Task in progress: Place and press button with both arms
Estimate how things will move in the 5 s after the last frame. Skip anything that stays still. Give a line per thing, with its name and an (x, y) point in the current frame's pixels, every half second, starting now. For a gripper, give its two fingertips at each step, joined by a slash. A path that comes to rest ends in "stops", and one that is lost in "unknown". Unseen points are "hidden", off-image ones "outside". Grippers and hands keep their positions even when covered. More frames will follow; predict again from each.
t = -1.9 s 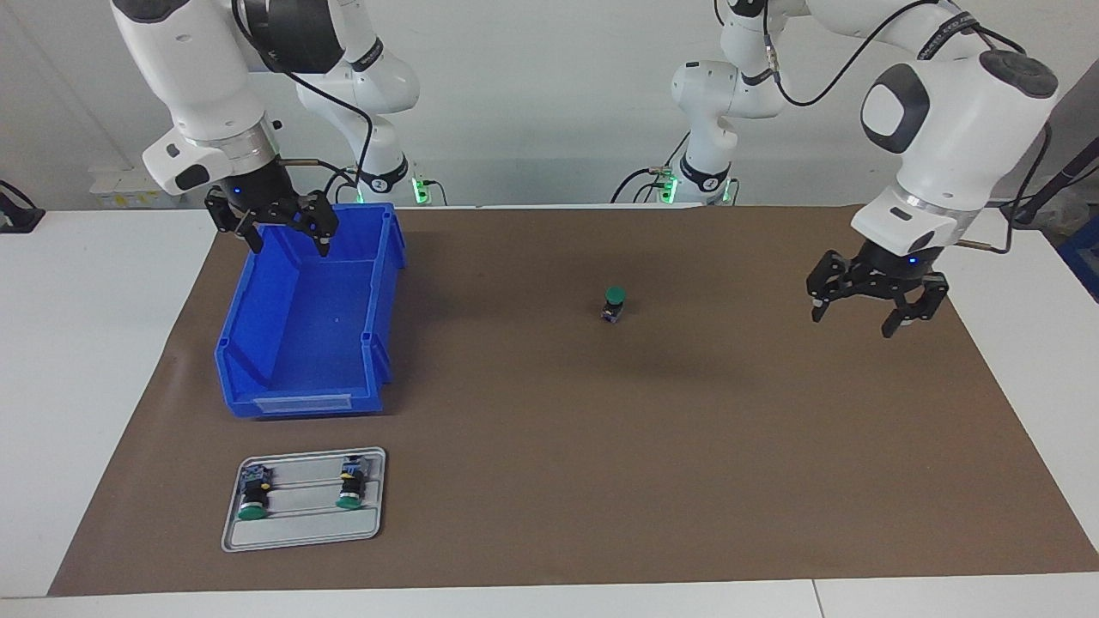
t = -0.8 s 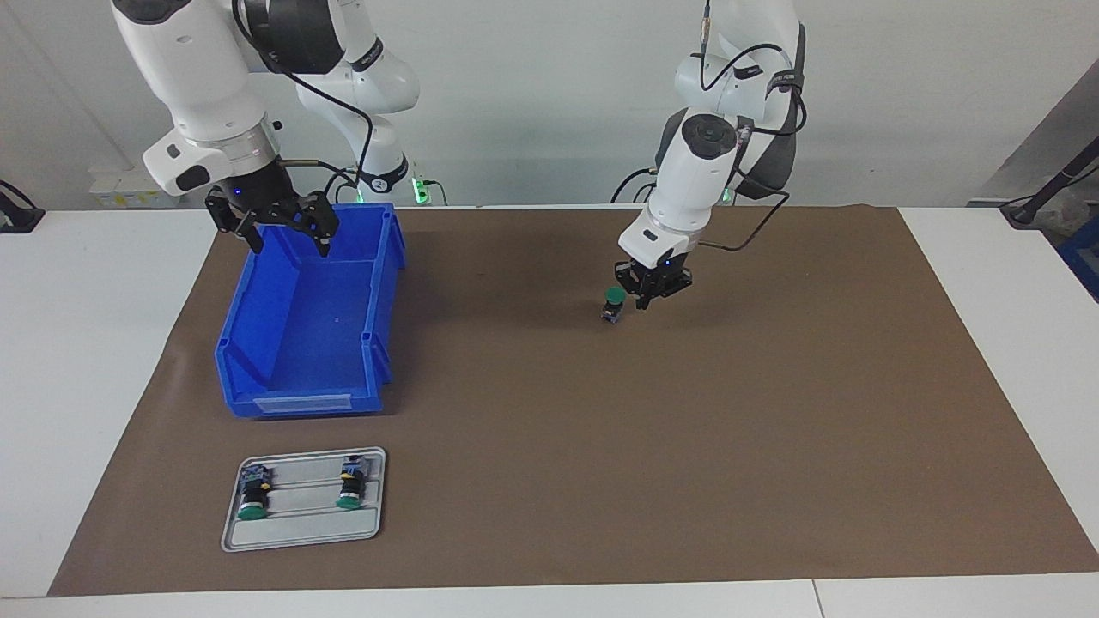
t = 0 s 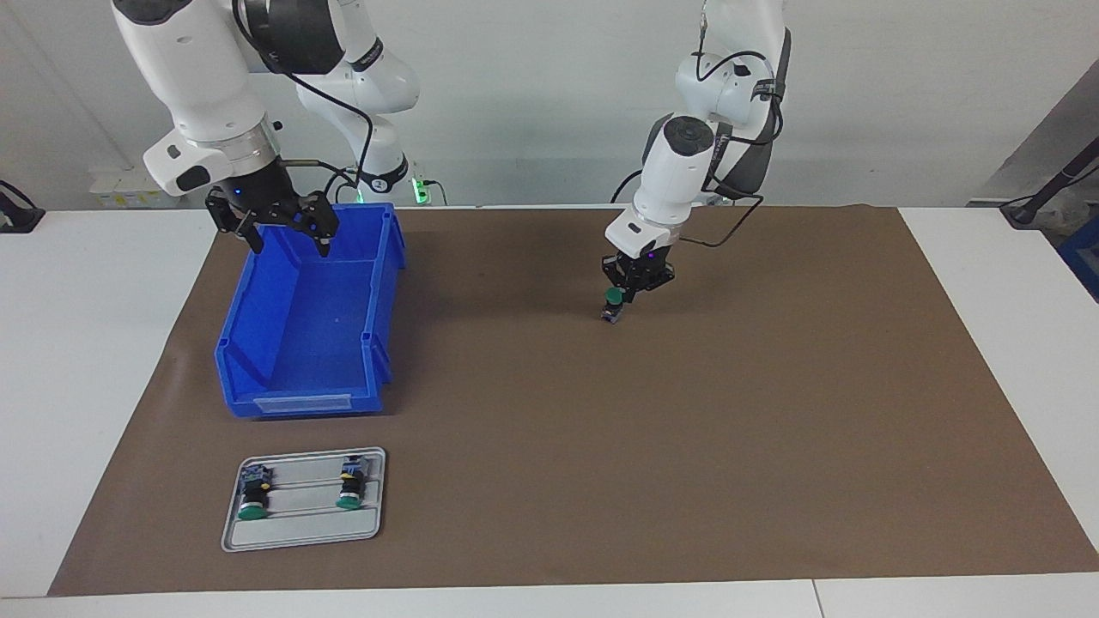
robot's left gripper: (624, 300)/(628, 300) (618, 297)/(622, 297) (615, 298)/(619, 298) (616, 297)/(620, 298) (617, 299)/(620, 299) (616, 299)/(621, 299) (615, 297)/(621, 298) (615, 291)/(620, 292) (652, 290)/(660, 291) (743, 284)/(758, 285) (756, 276)/(804, 280)
robot's right gripper: (262, 248)/(323, 252) (262, 248)/(323, 252) (262, 248)/(323, 251) (263, 248)/(324, 251) (263, 248)/(325, 251) (263, 248)/(325, 251) (263, 248)/(325, 251) (264, 248)/(325, 251) (264, 248)/(325, 251) (290, 247)/(351, 250) (390, 245)/(449, 247)

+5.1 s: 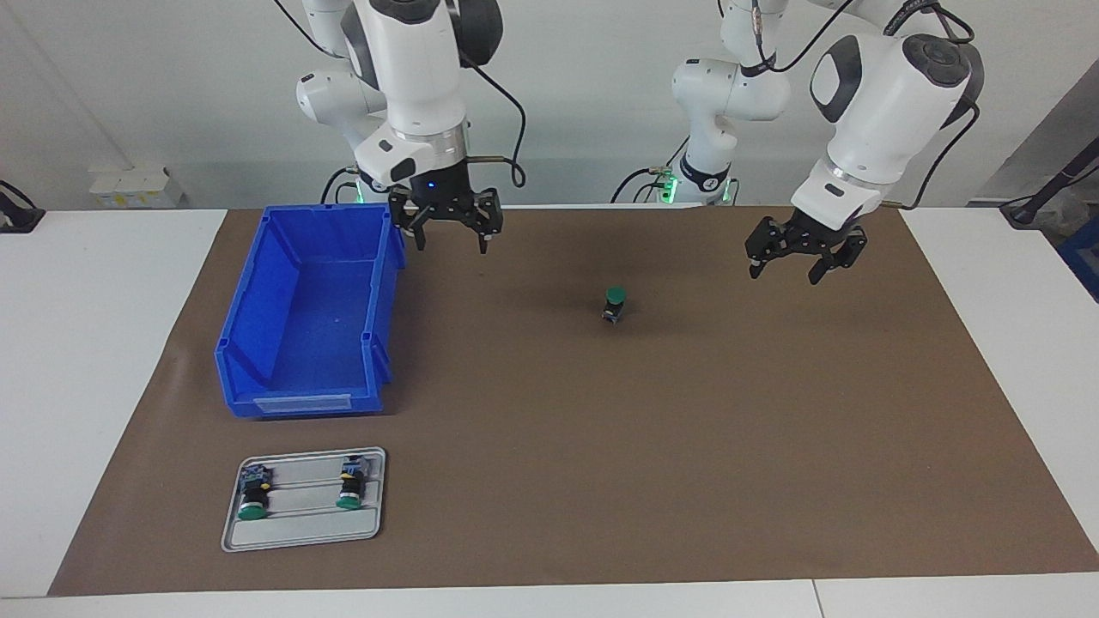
green-capped push button: (613, 306) (613, 306) (613, 306) (613, 306) (613, 306) (613, 306) (605, 306) (588, 306) (540, 315) (394, 329) (337, 338)
robot's left gripper: (757, 274)/(812, 279) (782, 270)/(843, 271) (789, 277)/(849, 278) (777, 273)/(834, 276) (778, 270)/(835, 273) (779, 269)/(836, 272) (786, 268)/(843, 271) stops
robot's right gripper: (419, 246)/(476, 249) (521, 255)/(573, 260) (586, 276)/(634, 279) (602, 295)/(645, 296) (595, 302)/(634, 302) (601, 301)/(628, 300) (606, 301)/(624, 300) (579, 301)/(600, 302) (492, 312)/(512, 319) (386, 320)/(402, 332) (319, 329)/(329, 344)

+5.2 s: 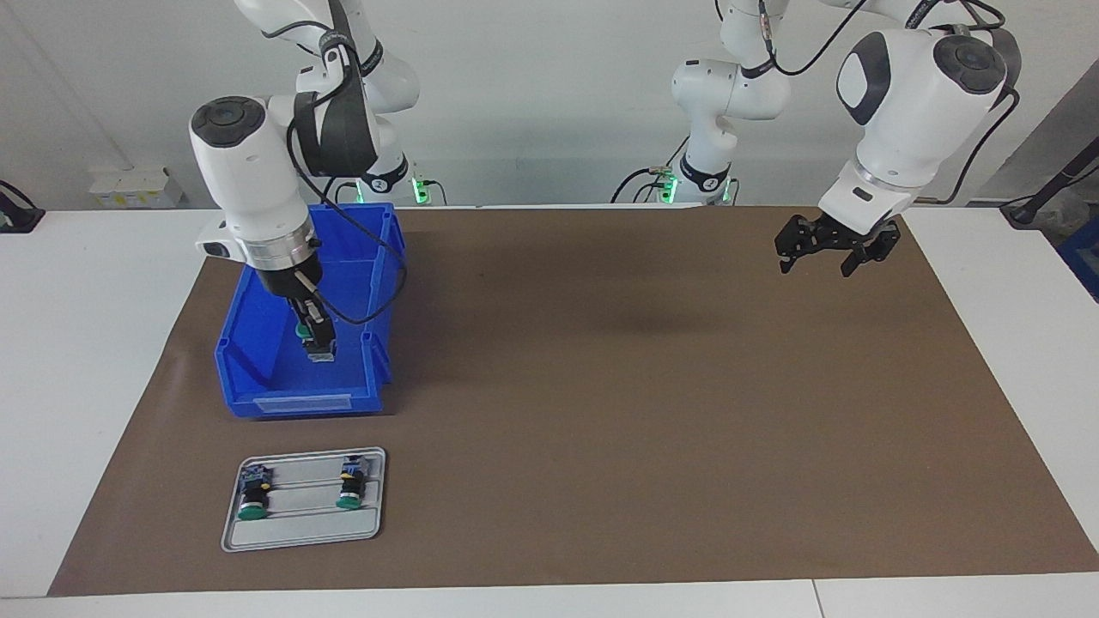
green-capped push button: (316, 342) (297, 347) (297, 367) (309, 373) (317, 373) stops
robot's left gripper: (788, 268)/(845, 271) (788, 268)/(845, 271) (788, 268)/(845, 271) (798, 268)/(854, 269) (796, 267)/(852, 269) (795, 254)/(850, 256) (805, 253)/(860, 253) stops
robot's right gripper: (305, 328)/(314, 344) (290, 333)/(298, 348) (293, 357)/(302, 371) (307, 362)/(316, 376) (314, 364)/(323, 377) (310, 360)/(324, 380) (298, 338)/(326, 367) (279, 317)/(322, 334) (242, 284)/(296, 295) (209, 247)/(272, 254) (223, 234)/(286, 239)

